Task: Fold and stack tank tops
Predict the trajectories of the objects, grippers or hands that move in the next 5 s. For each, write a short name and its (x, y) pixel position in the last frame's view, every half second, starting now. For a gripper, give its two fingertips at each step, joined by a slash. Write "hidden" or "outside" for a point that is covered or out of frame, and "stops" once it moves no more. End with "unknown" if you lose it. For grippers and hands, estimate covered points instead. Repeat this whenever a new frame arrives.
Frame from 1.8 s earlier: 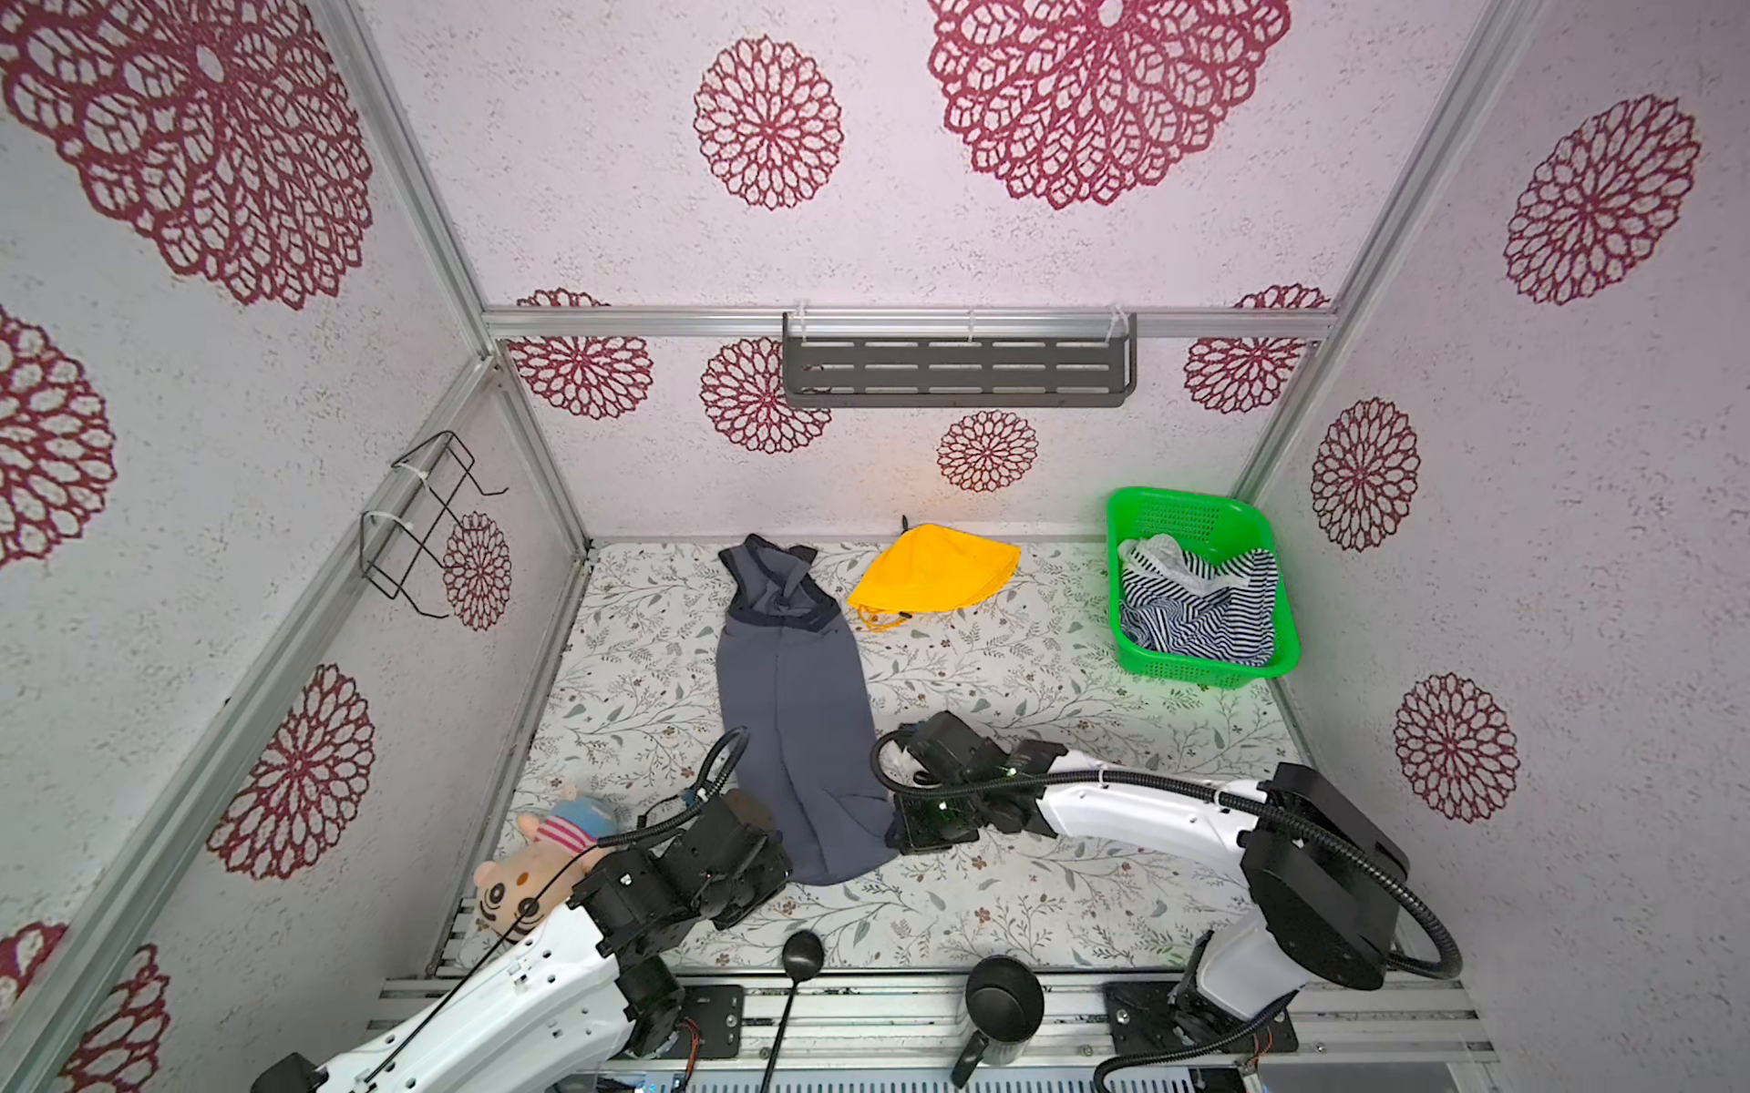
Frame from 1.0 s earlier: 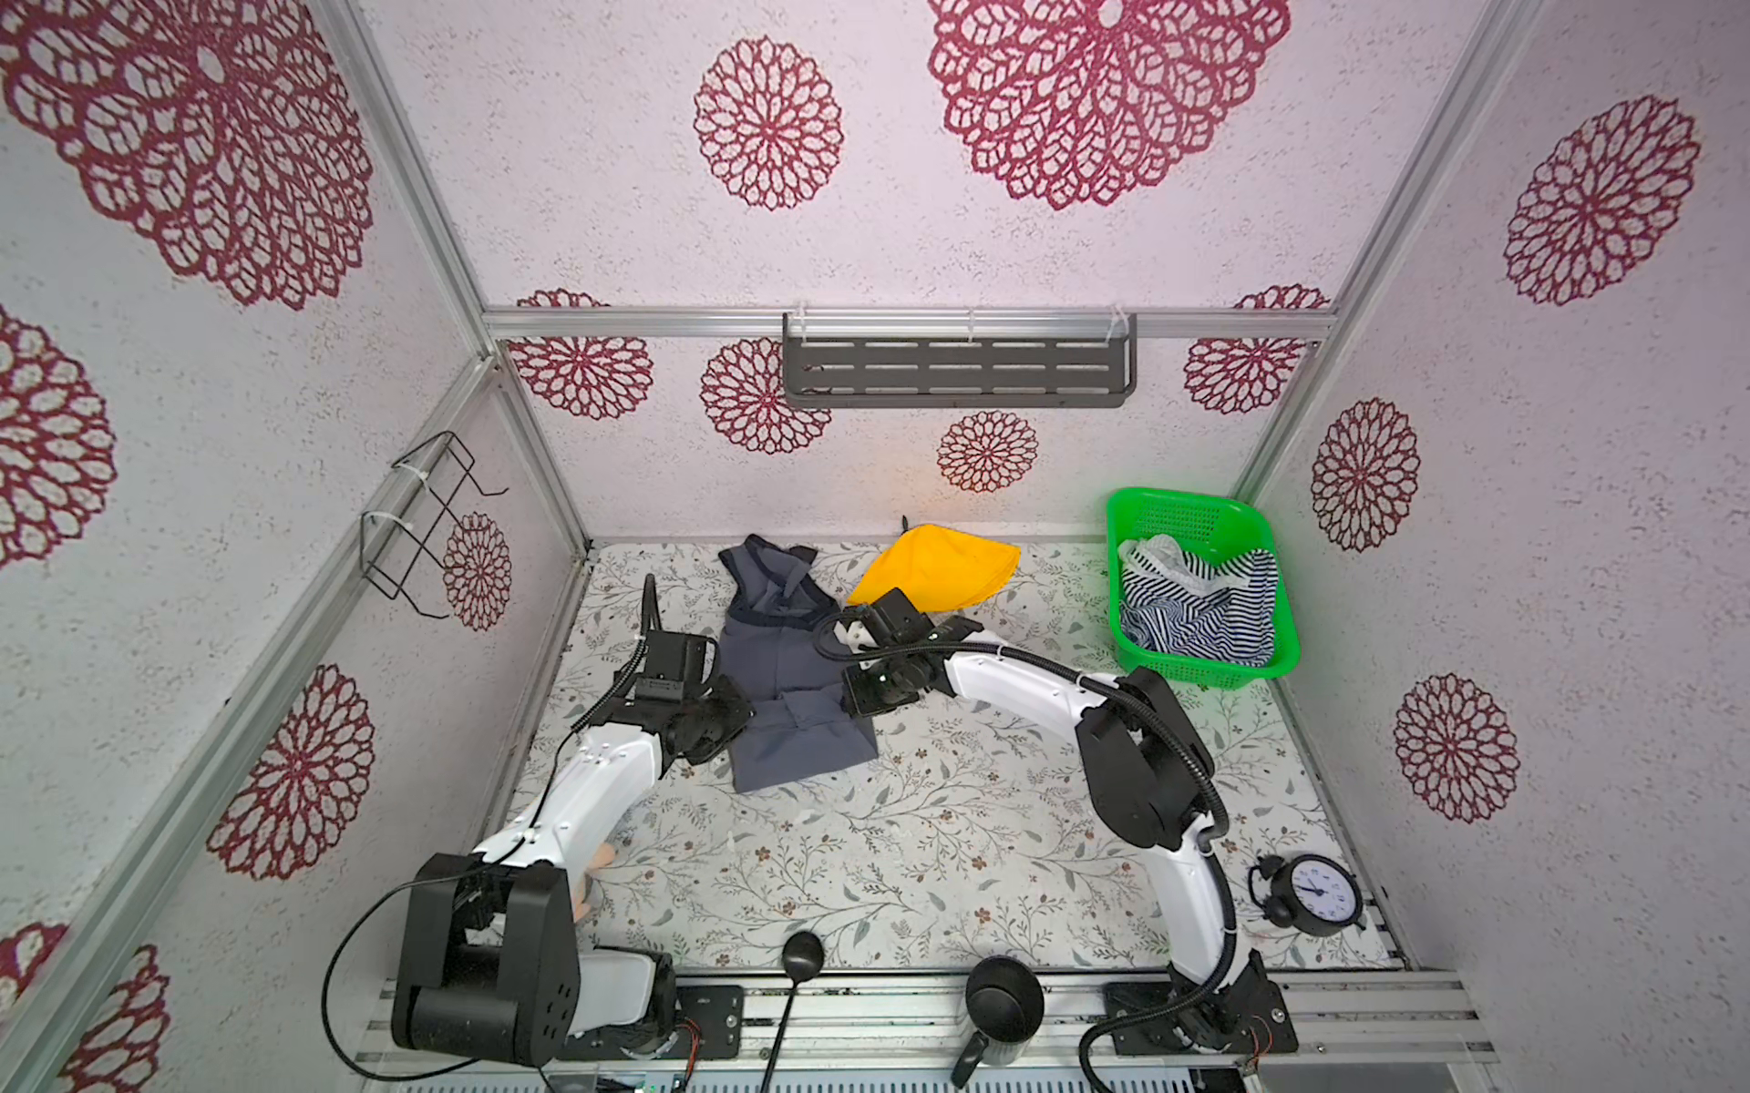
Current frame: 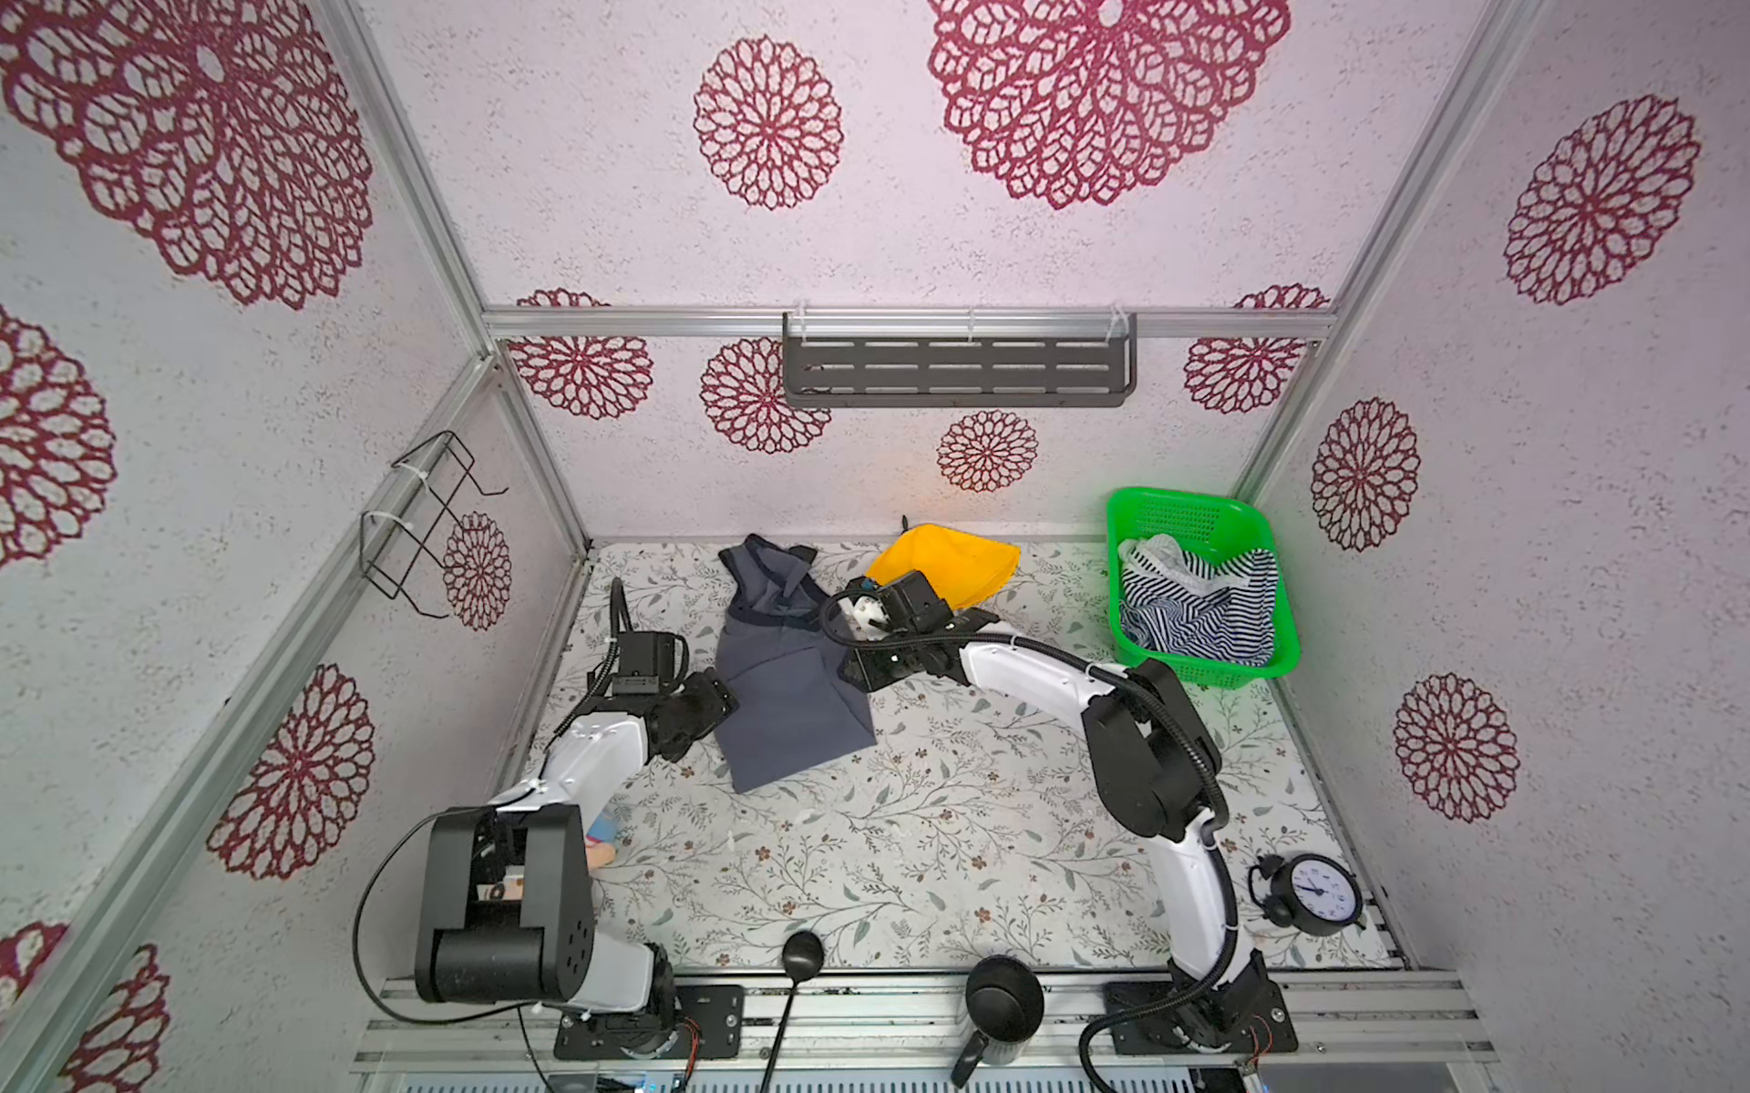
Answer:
dark grey tank top: (787, 678) (787, 678) (787, 677) (787, 674) (790, 666) (790, 664) (790, 664) (790, 666) (798, 689) (804, 706) (805, 710)
left gripper: (736, 708)/(722, 683) (743, 706)/(730, 685) (737, 698)/(727, 680) (734, 684)/(729, 673) (744, 655)/(738, 644) (747, 654)/(737, 635) (776, 700)/(762, 674) (792, 748)/(783, 733) (784, 757)/(775, 745) (778, 733)/(771, 720) (783, 666)/(776, 654)
right gripper: (842, 678)/(845, 659) (827, 691)/(831, 673) (813, 669)/(818, 656) (816, 666)/(819, 655) (826, 633)/(828, 622) (863, 649)/(855, 629) (879, 706)/(862, 682) (868, 744)/(863, 728) (878, 763)/(875, 751) (886, 779)/(884, 768) (887, 792)/(885, 781)

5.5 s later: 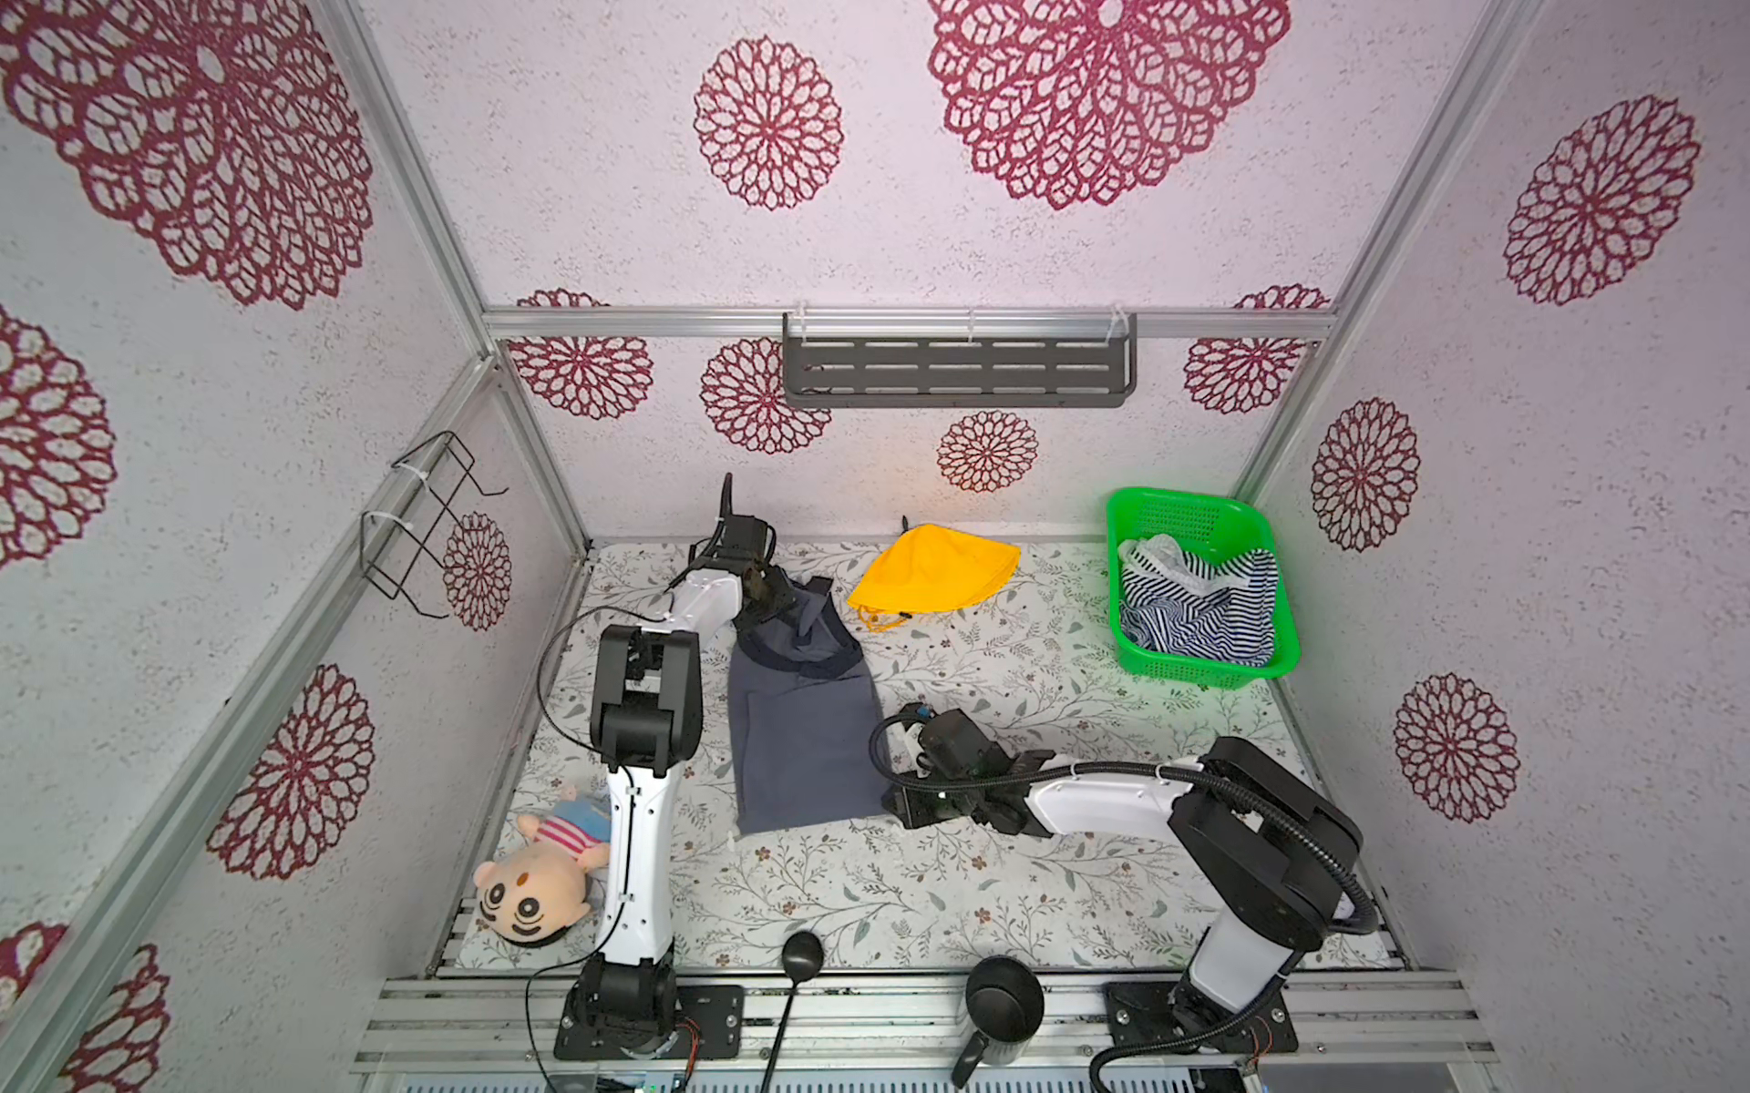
dark grey tank top: (807, 713) (804, 711) (804, 710) (820, 720) (835, 737) (845, 757) stops
left gripper: (787, 598)/(782, 587) (760, 596)/(753, 583) (766, 672)/(755, 654) (781, 757)/(772, 741) (786, 812)/(778, 799) (784, 848)/(776, 835) (780, 855)/(772, 841) (779, 855)/(771, 842) (771, 865)/(762, 846) (769, 876)/(758, 854) (774, 880)/(764, 862)
right gripper: (889, 806)/(886, 795) (909, 782)/(900, 757) (867, 708)/(861, 690) (878, 713)/(874, 699) (899, 697)/(896, 678) (912, 659)/(906, 632) (883, 674)/(878, 657) (924, 657)/(921, 644) (938, 756)/(928, 736) (931, 862)/(917, 837) (908, 902)/(899, 881)

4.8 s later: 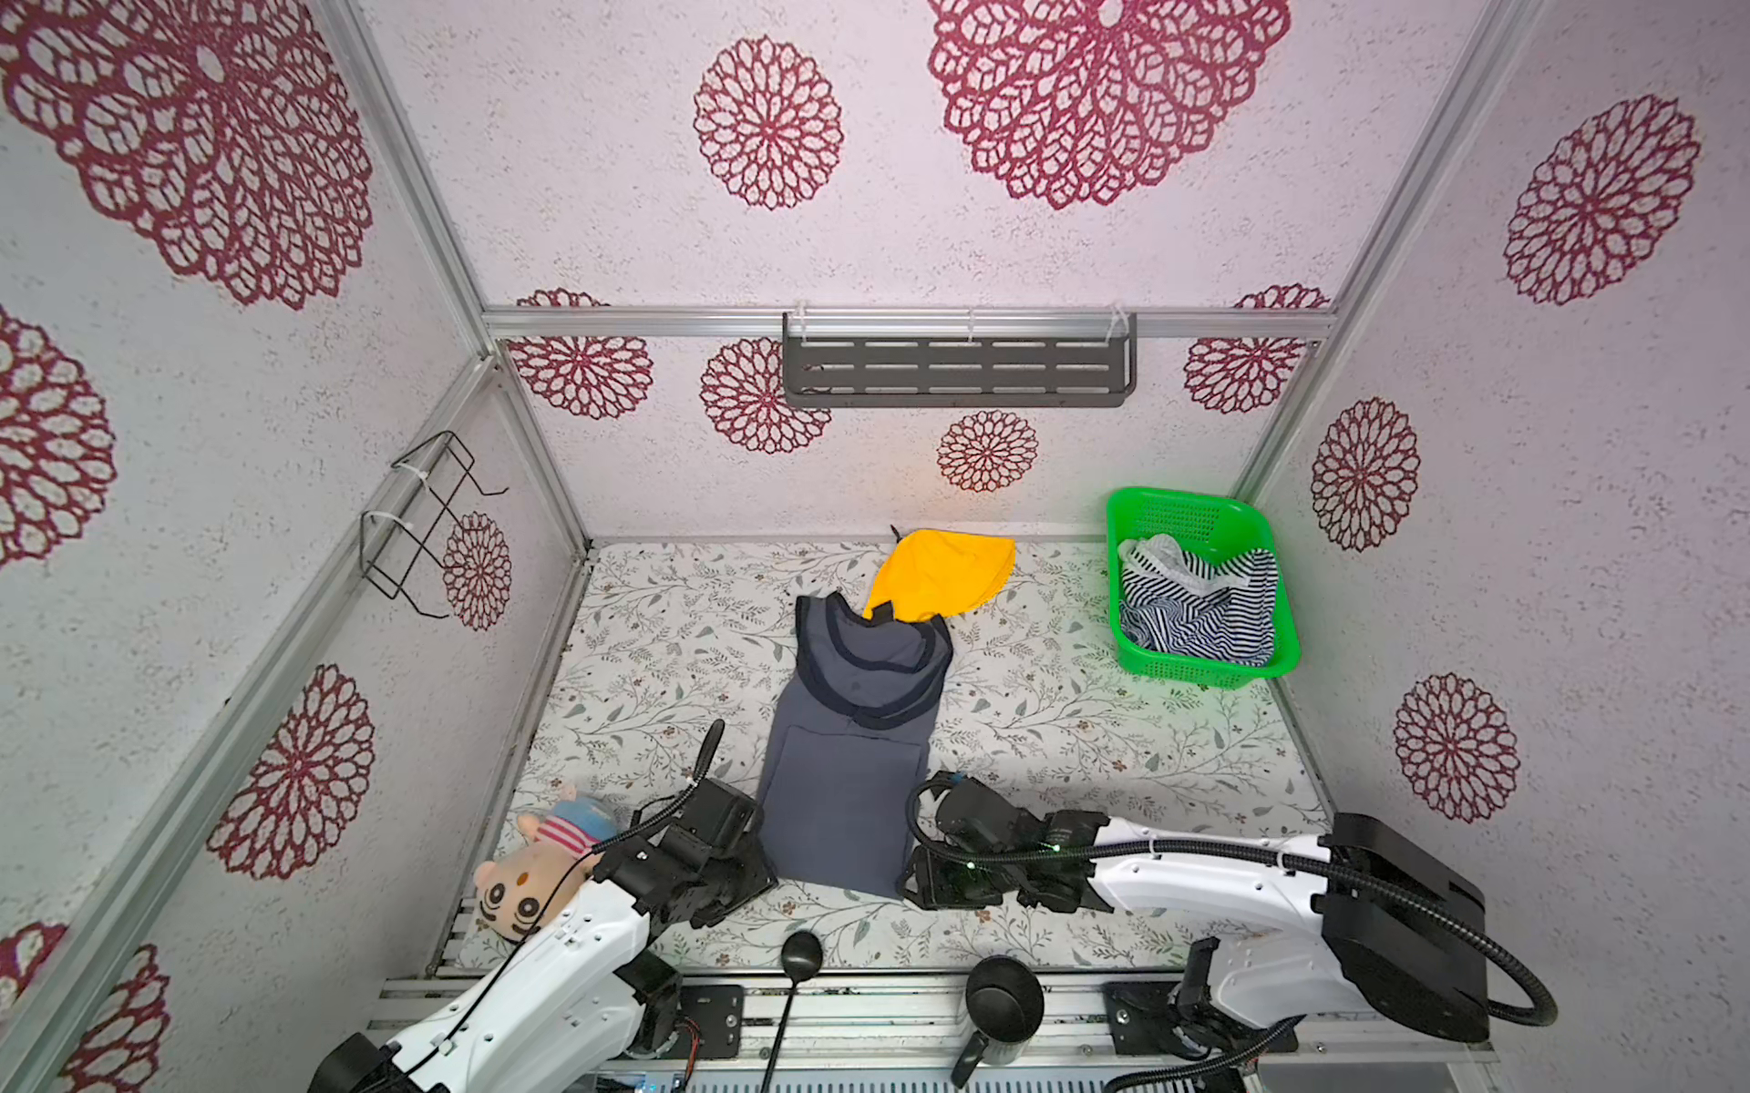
dark grey tank top: (853, 746) (853, 746) (853, 750) (855, 741) (859, 708) (862, 691) (870, 682) (870, 672) (857, 668) (842, 667) (742, 637)
left gripper: (774, 883)/(763, 861) (774, 877)/(766, 863) (769, 875)/(763, 866) (777, 835)/(771, 824) (805, 715)/(800, 704) (830, 621)/(823, 612) (831, 618)/(823, 609) (818, 634)/(809, 614) (811, 640)/(803, 623) (807, 645)/(798, 634) (706, 606)/(698, 595)
right gripper: (916, 904)/(905, 880) (897, 899)/(889, 883) (903, 901)/(901, 889) (914, 851)/(912, 840) (932, 731)/(932, 720) (944, 658)/(944, 647) (948, 654)/(948, 639) (946, 672)/(946, 646) (925, 666)/(925, 646) (900, 656)/(900, 645) (824, 647)/(824, 633)

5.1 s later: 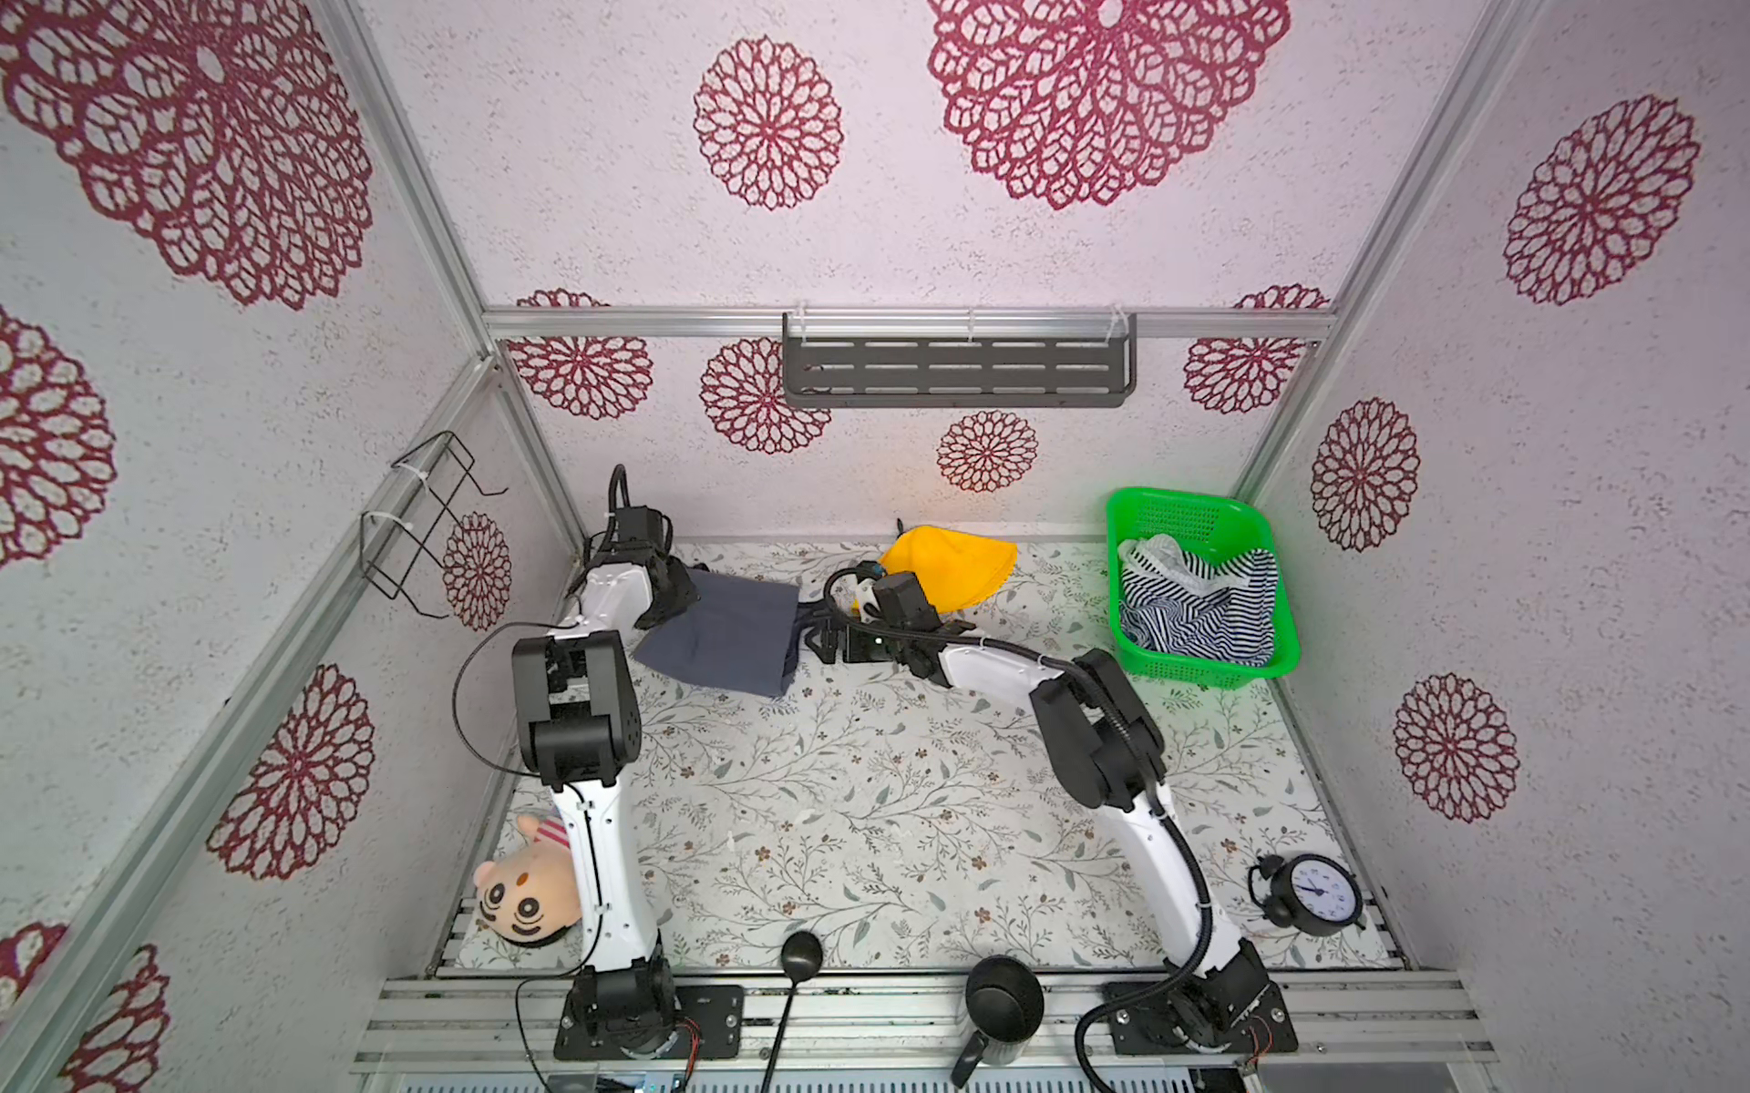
dark grey tank top: (722, 631) (681, 615) (664, 615) stops
striped tank top: (1198, 601) (1198, 601) (1198, 601) (1197, 601) (1193, 600) (1197, 567) (1061, 544) (943, 617) (920, 697) (906, 730) (899, 730)
left gripper: (686, 598)/(678, 587) (648, 596)/(640, 585) (643, 601)/(632, 582) (708, 628)/(698, 596) (816, 692)/(802, 643) (826, 693)/(811, 641) (812, 699)/(805, 644) (819, 738)/(813, 686) (857, 789)/(851, 744) (868, 797)/(862, 762) (860, 777)/(853, 751)
right gripper: (809, 645)/(809, 631) (974, 609)/(954, 571) (1159, 618)/(1170, 582) (1164, 614)/(1175, 586) (1163, 604)/(1173, 586) (1198, 546)/(1202, 535) (1083, 510)/(1086, 498) (1002, 601)/(999, 583) (1036, 710)/(1024, 684) (1018, 774)/(1004, 746) (966, 806)/(955, 781)

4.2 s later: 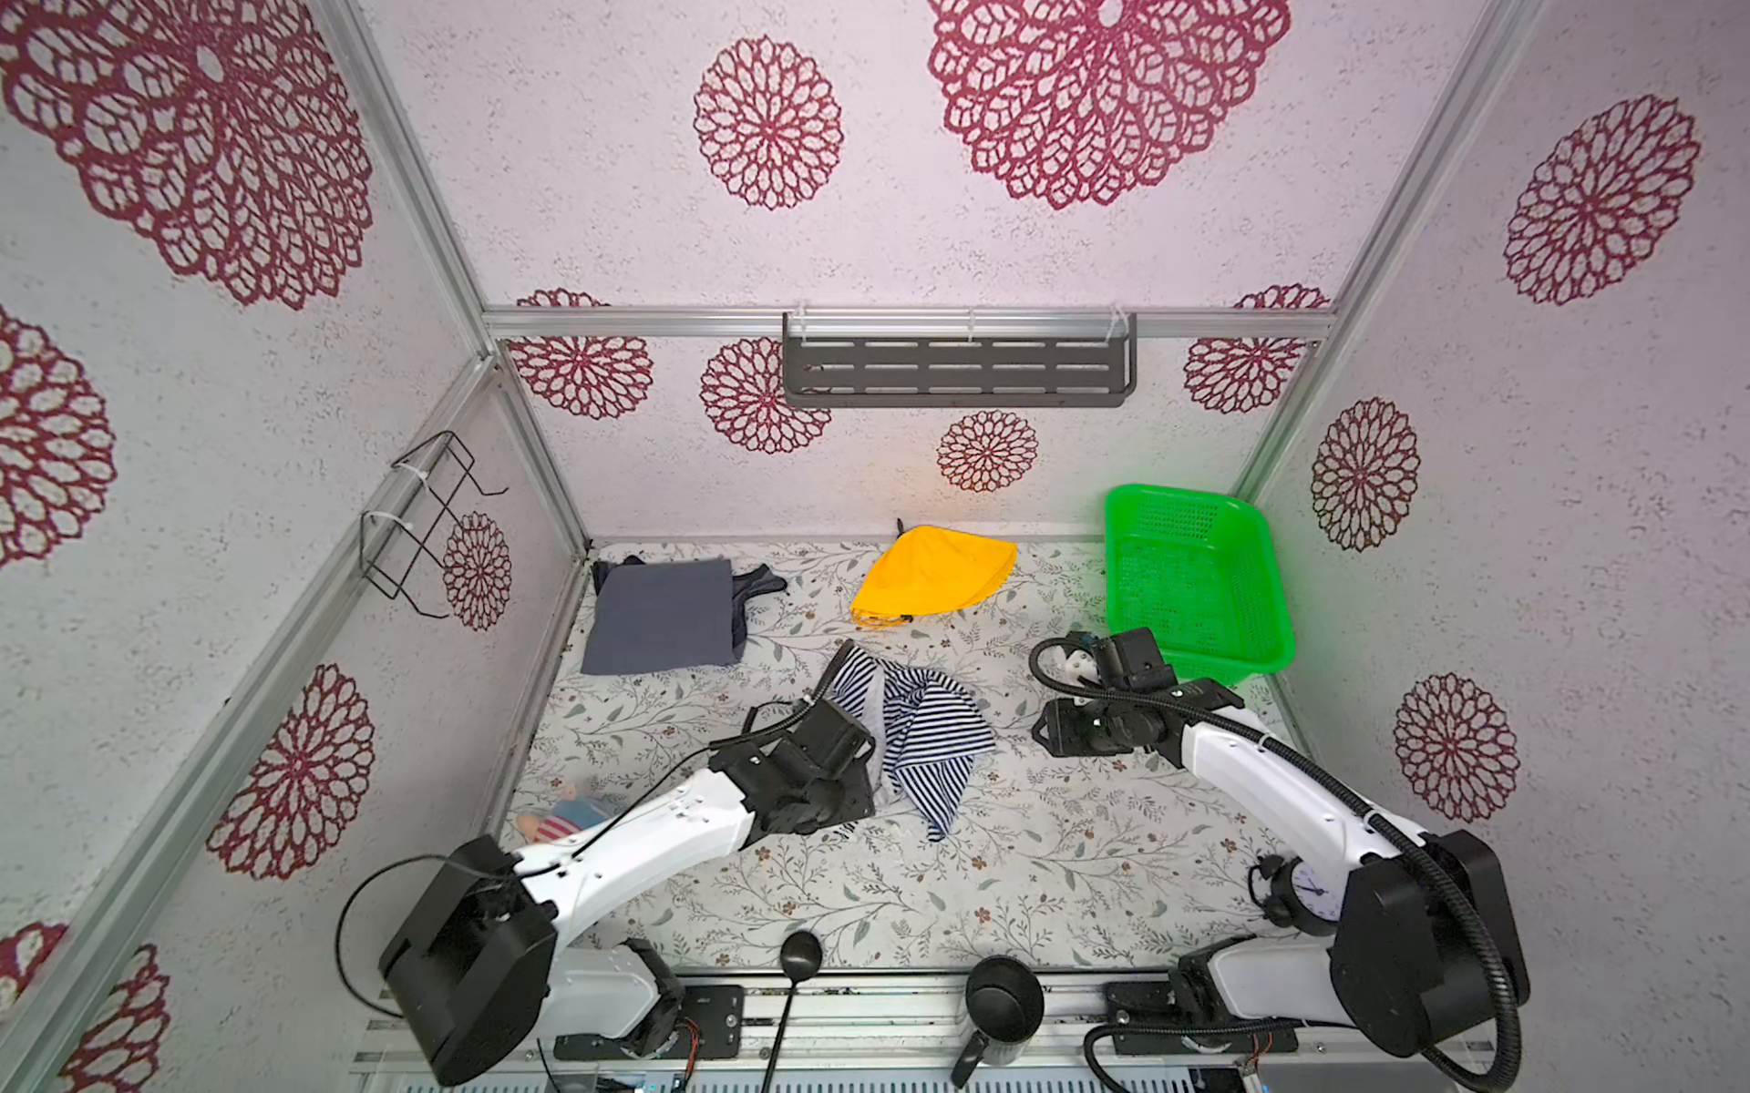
striped tank top: (911, 730) (903, 730) (896, 730) (886, 731) (879, 728) (860, 716) (858, 711) (878, 708) stops
left gripper: (872, 809)/(867, 768) (865, 789)/(858, 757) (858, 769)/(850, 747) (842, 751)/(834, 737) (830, 744)/(822, 731) (776, 678)/(768, 666) (804, 604)/(798, 567) (830, 739)/(823, 704) (860, 761)/(852, 737) stops
right gripper: (1050, 754)/(1034, 724) (997, 787)/(984, 760) (945, 819)/(935, 796) (908, 833)/(901, 815) (883, 846)/(878, 830) (970, 749)/(969, 737) (1019, 728)/(1021, 720) (1034, 690)/(1037, 682) (1052, 691)/(1041, 672) (1066, 702)/(1051, 678) (1077, 713)/(1061, 686)

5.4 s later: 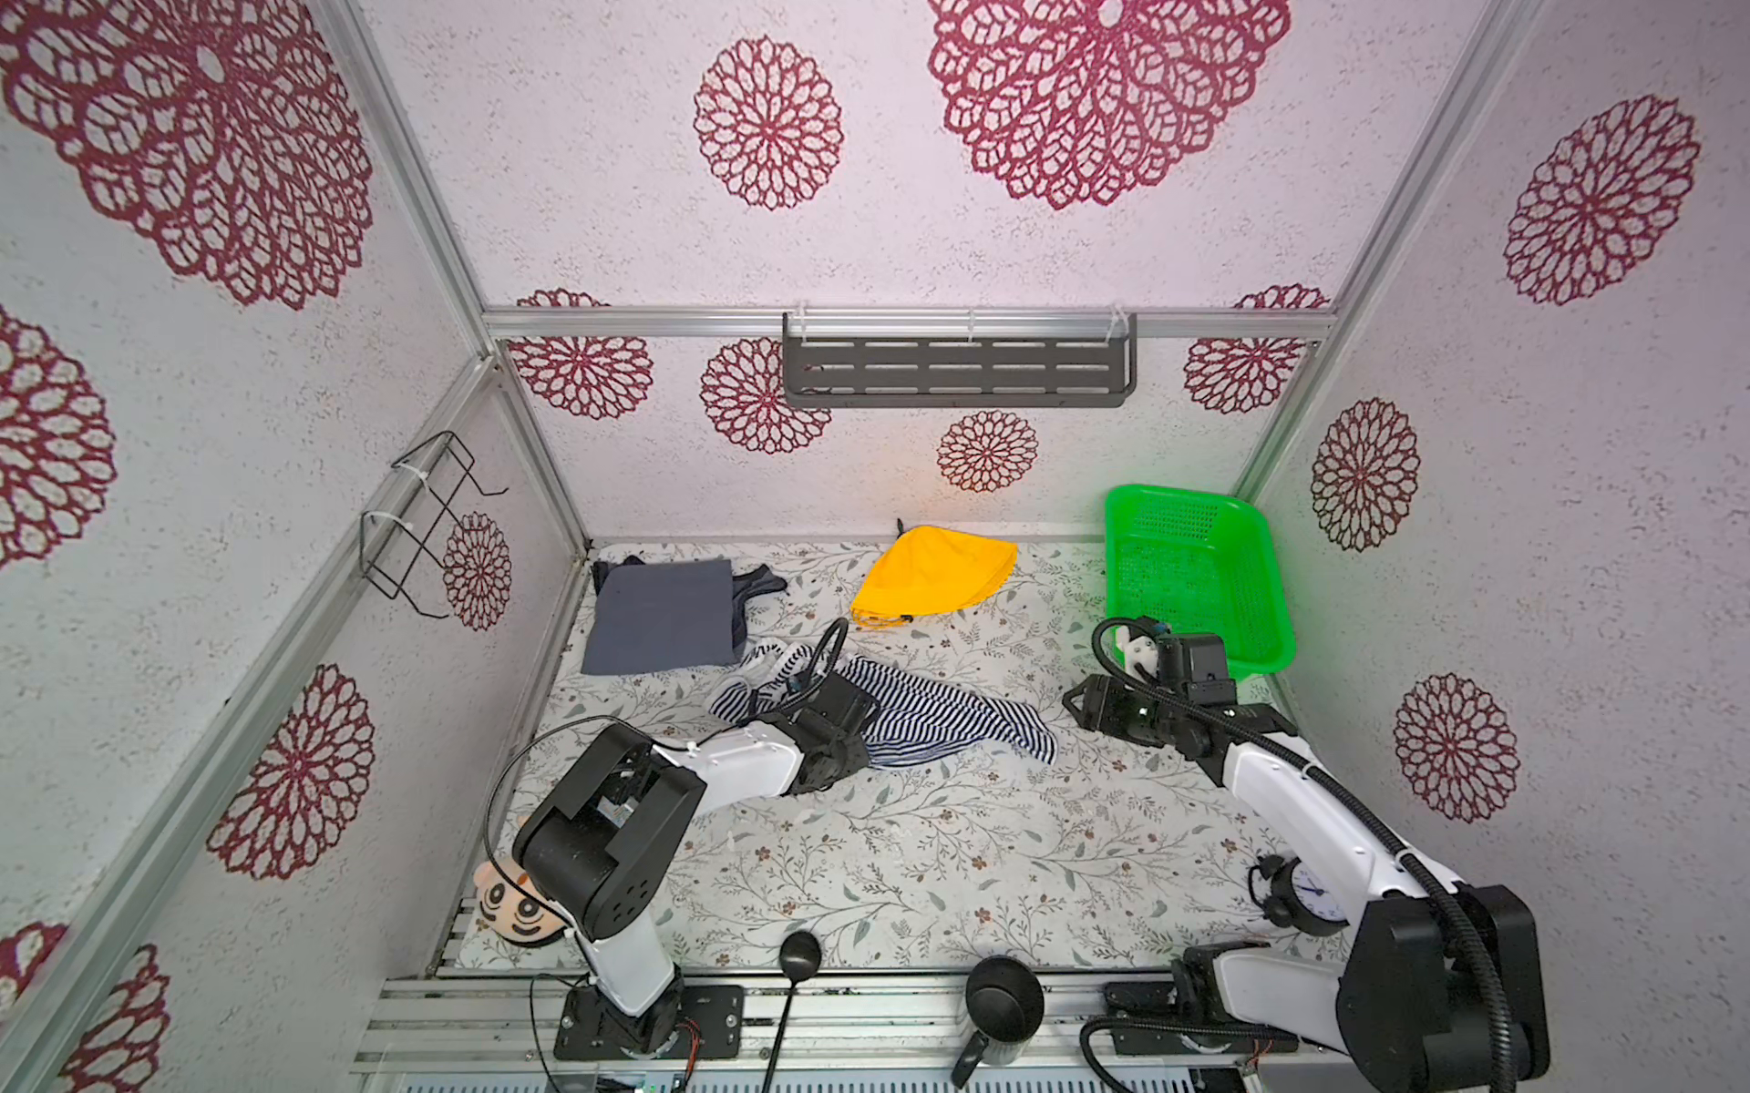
striped tank top: (883, 710) (883, 710) (907, 706) (904, 681) (892, 650) (883, 637) (885, 694) (886, 751) stops
left gripper: (864, 760)/(856, 746) (867, 754)/(859, 743) (841, 702)/(837, 688) (807, 633)/(803, 620) (773, 564)/(769, 552) (744, 538)/(742, 522) (733, 687)/(745, 644) (722, 836)/(749, 765) (770, 778)/(773, 727) (895, 654)/(892, 617) (979, 574)/(976, 541)
right gripper: (1077, 724)/(1064, 700) (1025, 757)/(1014, 730) (1029, 686)/(1028, 673) (1034, 626)/(1033, 614) (1038, 571)/(1037, 558) (1048, 552)/(1041, 536) (1081, 677)/(1053, 644) (1113, 800)/(1064, 751) (1104, 767)/(1074, 730) (1079, 819)/(1054, 789) (1064, 861)/(1039, 833)

